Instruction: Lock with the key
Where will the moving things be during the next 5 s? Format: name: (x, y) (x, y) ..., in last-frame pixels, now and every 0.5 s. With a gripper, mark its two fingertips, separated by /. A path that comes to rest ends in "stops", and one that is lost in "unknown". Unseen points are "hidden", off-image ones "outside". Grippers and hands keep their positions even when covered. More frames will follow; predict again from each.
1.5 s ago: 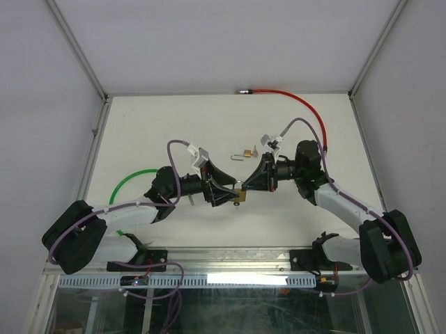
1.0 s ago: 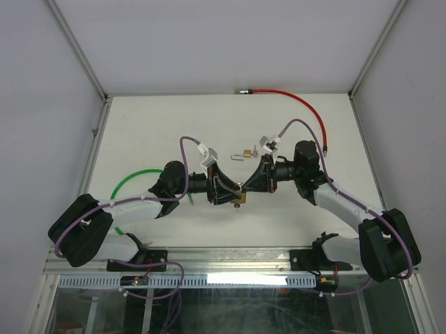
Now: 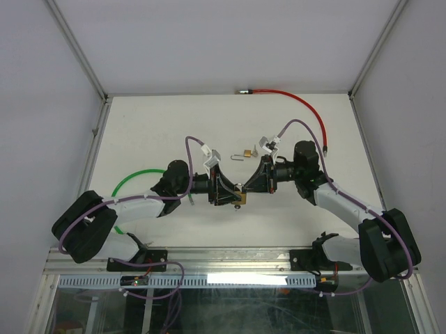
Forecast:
large brass padlock: (239, 195) (236, 196) (233, 198) (233, 191) (233, 185) (233, 178) (233, 178) (230, 177) (229, 175) (230, 175) (224, 171)
single silver key: (238, 205) (235, 207) (233, 209) (235, 202) (237, 195) (240, 189) (239, 189) (237, 187) (236, 185) (236, 185) (233, 184)
robot's left gripper: (240, 192)/(242, 198) (241, 197)/(242, 199) (235, 199)/(236, 201) (230, 181)/(230, 183) (234, 179)/(235, 180) (236, 179)/(237, 181) (236, 179)/(237, 181) (233, 176)/(233, 178) (232, 175)/(233, 176) (232, 174)/(233, 176) (229, 173)/(230, 174)
robot's right gripper: (241, 189)/(241, 189) (241, 189)/(241, 189) (244, 192)/(243, 180) (246, 198)/(244, 182) (239, 194)/(238, 182) (237, 190)/(237, 186) (236, 189)/(236, 187) (234, 187)/(234, 185) (235, 188)/(235, 181) (235, 185)/(235, 184) (234, 184)/(234, 184)

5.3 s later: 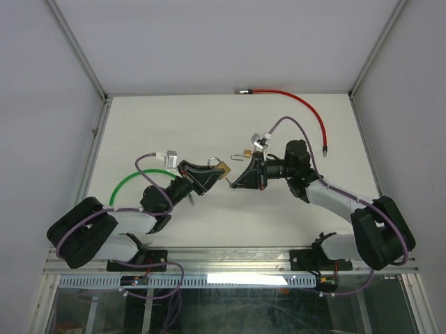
large brass padlock: (220, 168) (201, 166) (196, 172) (196, 166) (194, 158) (191, 155) stops
single silver key: (230, 183) (238, 179) (244, 175) (244, 173) (237, 170) (215, 159) (207, 161) stops
robot's left gripper: (222, 167)/(224, 168) (202, 161)/(203, 162) (199, 173)/(201, 174) (198, 166)/(198, 166) (196, 158)/(197, 157) (194, 157)/(195, 156) (184, 154)/(192, 149) (169, 145)/(184, 142) (173, 162)/(186, 161) (185, 168)/(200, 167) (189, 169)/(204, 170)
robot's right gripper: (232, 184)/(232, 184) (239, 184)/(239, 184) (249, 177)/(249, 177) (247, 177)/(248, 176) (242, 176)/(242, 176) (215, 159)/(215, 159) (206, 157)/(210, 155) (224, 157)/(227, 150) (265, 171)/(269, 161) stops

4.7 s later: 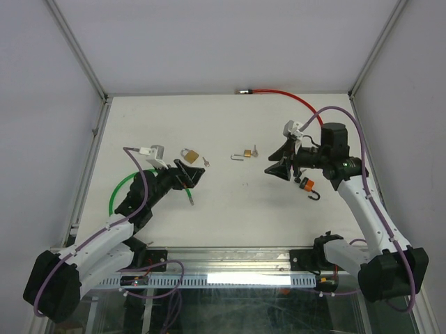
small long-shackle brass padlock: (242, 155) (242, 155) (242, 155) (242, 155) (242, 155) (242, 155) (242, 157) (242, 161) (243, 170) (241, 180) (240, 184)
small silver keys on ring: (255, 151) (255, 151) (255, 151) hidden hidden hidden hidden hidden (261, 180) hidden hidden
robot's left gripper: (187, 169)/(203, 168) (191, 171)/(205, 174) (192, 174)/(206, 177) (192, 177)/(205, 179) (189, 176)/(203, 178) (189, 178)/(204, 179) (189, 178)/(204, 179) (189, 177)/(204, 179) (195, 178)/(206, 179) (212, 186)/(221, 188) (226, 180)/(236, 185)
robot's right gripper: (265, 170)/(268, 159) (266, 168)/(270, 157) (264, 160)/(269, 152) (249, 149)/(253, 138) (253, 159)/(250, 143) (251, 159)/(249, 145) (248, 158)/(247, 148) (248, 160)/(247, 154) (253, 171)/(253, 165) (250, 180)/(250, 173) (245, 185)/(244, 178)

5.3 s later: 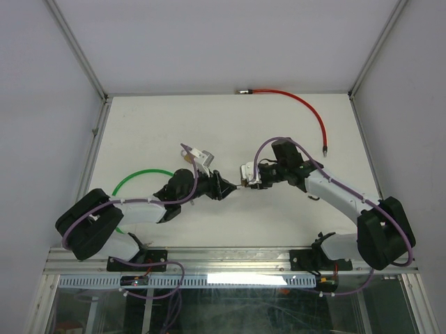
small long-shackle brass padlock: (240, 185) (240, 186) (236, 185) (231, 182) (233, 186) (236, 190) (236, 191) stops
robot's left gripper: (229, 182)/(236, 186) (237, 186)/(238, 187) (233, 185)/(233, 185) (226, 181)/(226, 181) (227, 187)/(227, 187) (230, 191)/(230, 192) (231, 193)/(231, 193) (231, 192)/(231, 193) (228, 186)/(232, 195) (225, 187)/(229, 202) (228, 192)/(230, 200)
robot's right gripper: (244, 185)/(243, 178) (245, 186)/(244, 179) (244, 190)/(242, 176) (247, 180)/(246, 161) (248, 187)/(246, 168) (243, 195)/(240, 181) (241, 195)/(238, 185) (240, 194)/(239, 192) stops

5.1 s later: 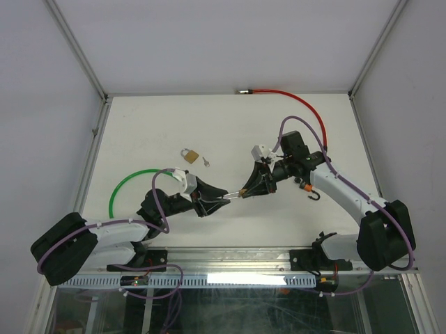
small long-shackle brass padlock: (235, 194) (235, 195) (236, 195) (237, 195) (238, 196) (238, 197) (237, 197) (235, 197) (231, 195) (224, 187) (218, 165)
small silver keys on ring: hidden (252, 196) (252, 196) (252, 196) hidden hidden hidden (250, 199) (249, 196) (249, 186) (242, 161)
robot's left gripper: (228, 193)/(230, 200) (229, 195)/(230, 199) (229, 196)/(230, 197) (233, 196)/(233, 197) (235, 197)/(235, 198) (235, 198)/(235, 198) (232, 198)/(232, 199) (229, 197)/(229, 197) (224, 195)/(225, 196) (217, 192)/(217, 192) (214, 159)/(215, 159)
robot's right gripper: (242, 195)/(241, 193) (242, 195)/(241, 193) (242, 196)/(241, 194) (243, 197)/(242, 195) (242, 199)/(241, 197) (247, 199)/(242, 183) (251, 194)/(247, 181) (247, 194)/(246, 192) (246, 192)/(246, 192) (250, 183)/(250, 183) (243, 156)/(243, 156)

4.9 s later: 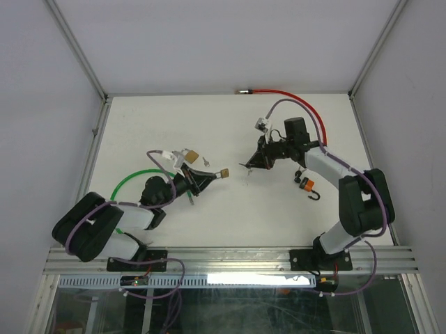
small long-shackle brass padlock: (220, 175) (214, 137) (207, 130) (203, 133) stops
small silver keys on ring: (247, 168) (231, 140) (216, 137) stops
robot's left gripper: (215, 175)/(215, 175) (210, 135)/(210, 134) (204, 129)/(204, 129) (195, 135)/(201, 129) (183, 134)/(195, 127) (175, 158)/(189, 155) (168, 170)/(184, 161) (167, 181)/(187, 169) (162, 189)/(180, 180) (168, 184)/(183, 177) (181, 180)/(184, 179)
robot's right gripper: (247, 165)/(247, 165) (232, 135)/(232, 135) (215, 132)/(215, 132) (209, 134)/(215, 135) (232, 128)/(237, 126) (265, 150)/(268, 143) (267, 153)/(269, 147) (267, 157)/(269, 150) stops

